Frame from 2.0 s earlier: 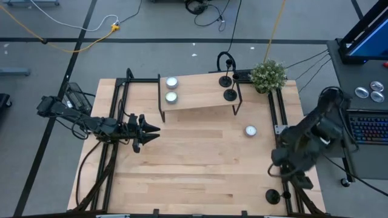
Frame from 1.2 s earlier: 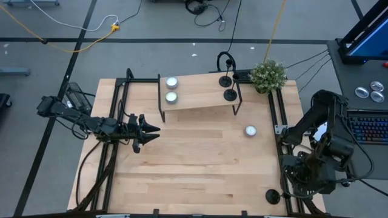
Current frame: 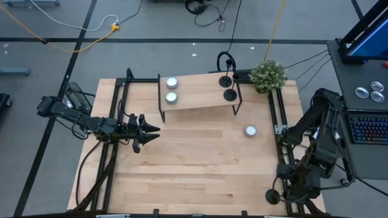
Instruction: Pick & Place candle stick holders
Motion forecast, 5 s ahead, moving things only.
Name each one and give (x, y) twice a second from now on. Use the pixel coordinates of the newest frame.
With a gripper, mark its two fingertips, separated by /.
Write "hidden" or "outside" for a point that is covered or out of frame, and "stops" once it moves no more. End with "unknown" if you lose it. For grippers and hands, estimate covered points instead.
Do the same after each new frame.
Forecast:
black candlestick holder: (277, 196) (277, 196) (277, 196) (273, 195) (268, 193) (263, 191) (248, 181) (233, 170) (218, 160) (216, 156) (214, 152)
robot's left gripper: (161, 130)/(160, 136) (161, 130)/(160, 136) (161, 130)/(160, 136) (161, 130)/(160, 136) (161, 130)/(160, 136) (161, 130)/(160, 135) (159, 126)/(157, 131) (176, 129)/(177, 136) (202, 138)/(202, 145) (210, 141)/(210, 148) (213, 138)/(213, 145)
robot's right gripper: (291, 196)/(293, 187) (288, 196)/(290, 188) (287, 194)/(289, 185) (288, 195)/(289, 187) (287, 191)/(288, 190) (273, 185)/(273, 185) (248, 177)/(248, 177) (238, 163)/(238, 163) (231, 151)/(231, 151) (228, 143)/(228, 142) (225, 139)/(225, 139)

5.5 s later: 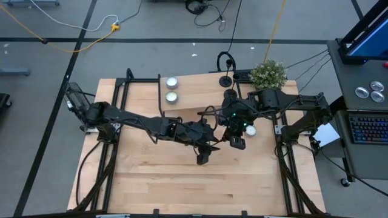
black candlestick holder: (212, 148) (214, 148) (214, 148) (214, 147) (213, 145) (213, 144) (214, 137) (215, 105) (214, 79) (217, 81) (218, 82)
robot's left gripper: (219, 140)/(220, 148) (221, 139)/(222, 145) (222, 142)/(222, 143) (222, 142)/(222, 143) (221, 142)/(221, 143) (219, 141)/(219, 142) (219, 132)/(219, 133) (220, 100)/(221, 100) (218, 73)/(218, 73) (220, 73)/(220, 73) (221, 73)/(221, 74)
robot's right gripper: (224, 138)/(224, 137) (225, 139)/(225, 138) (225, 139)/(225, 138) (224, 139)/(224, 138) (225, 140)/(224, 137) (229, 139)/(229, 135) (240, 134)/(239, 130) (252, 132)/(252, 131) (254, 132)/(254, 132) (252, 128)/(252, 128) (251, 125)/(251, 125)

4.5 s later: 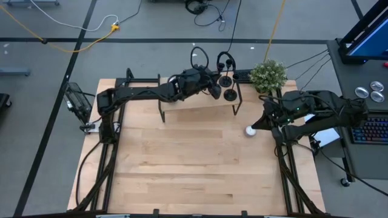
robot's left gripper: (220, 73)/(220, 73) (221, 73)/(221, 74) (221, 74)/(222, 74) (221, 75)/(221, 76) (219, 79)/(221, 82) (214, 77)/(220, 85) (203, 82)/(210, 92) (189, 86)/(197, 96) (175, 92)/(181, 104) (156, 97)/(160, 109) (155, 97)/(159, 109)
robot's right gripper: (252, 128)/(252, 128) (251, 125)/(251, 125) (251, 124)/(251, 124) (251, 124)/(251, 124) (251, 124)/(251, 124) (251, 124)/(251, 124) (251, 124)/(251, 123) (253, 126)/(255, 122) (260, 129)/(263, 125) (255, 128)/(258, 125) (254, 128)/(257, 125)

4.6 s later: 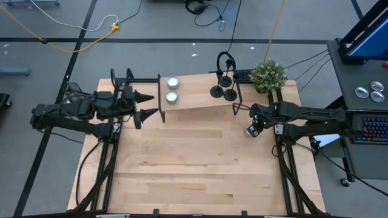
pink candle tin: (250, 131) hidden hidden hidden hidden hidden (243, 132) (229, 131) (215, 123) (200, 114) (195, 110)
robot's left gripper: (155, 96)/(159, 109) (155, 97)/(159, 109) (155, 97)/(159, 109) (155, 97)/(159, 109) (155, 97)/(159, 109) (155, 97)/(159, 109) (160, 104)/(163, 116) (176, 112)/(179, 124) (176, 112)/(178, 124) (178, 108)/(181, 120) (176, 105)/(180, 117)
robot's right gripper: (254, 128)/(258, 125) (254, 128)/(257, 125) (253, 126)/(256, 124) (252, 126)/(255, 125) (253, 127)/(255, 126) (254, 126)/(254, 126) (245, 129)/(245, 129) (232, 129)/(232, 129) (213, 119)/(213, 119) (202, 108)/(202, 108) (198, 94)/(198, 94)

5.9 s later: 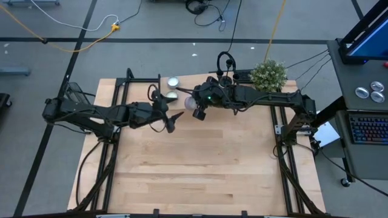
pink candle tin: (191, 104) (189, 103) (188, 103) (188, 104) (188, 105) (187, 102) (186, 99) (189, 94) (192, 90) stops
robot's left gripper: (178, 99)/(184, 112) (182, 102)/(188, 108) (183, 100)/(188, 102) (187, 104)/(192, 104) (188, 103)/(191, 102) (188, 102)/(190, 101) (186, 96)/(188, 96) (184, 90)/(187, 89) (191, 86)/(195, 87) (193, 88)/(197, 89) (192, 84)/(198, 85)
robot's right gripper: (194, 97)/(194, 97) (191, 94)/(191, 94) (189, 95)/(189, 95) (189, 97)/(189, 97) (188, 98)/(188, 98) (188, 98)/(188, 98) (194, 93)/(195, 90) (204, 87)/(206, 83) (214, 92)/(216, 88) (215, 93)/(217, 88) (214, 96)/(215, 92)

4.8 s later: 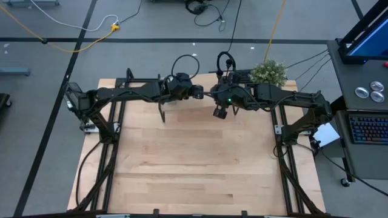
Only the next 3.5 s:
robot's left gripper: (195, 88)/(200, 89) (188, 88)/(193, 89) (185, 88)/(190, 89) (183, 88)/(188, 89) (182, 87)/(187, 89) (182, 87)/(189, 89) (181, 87)/(189, 89) (178, 81)/(186, 83)

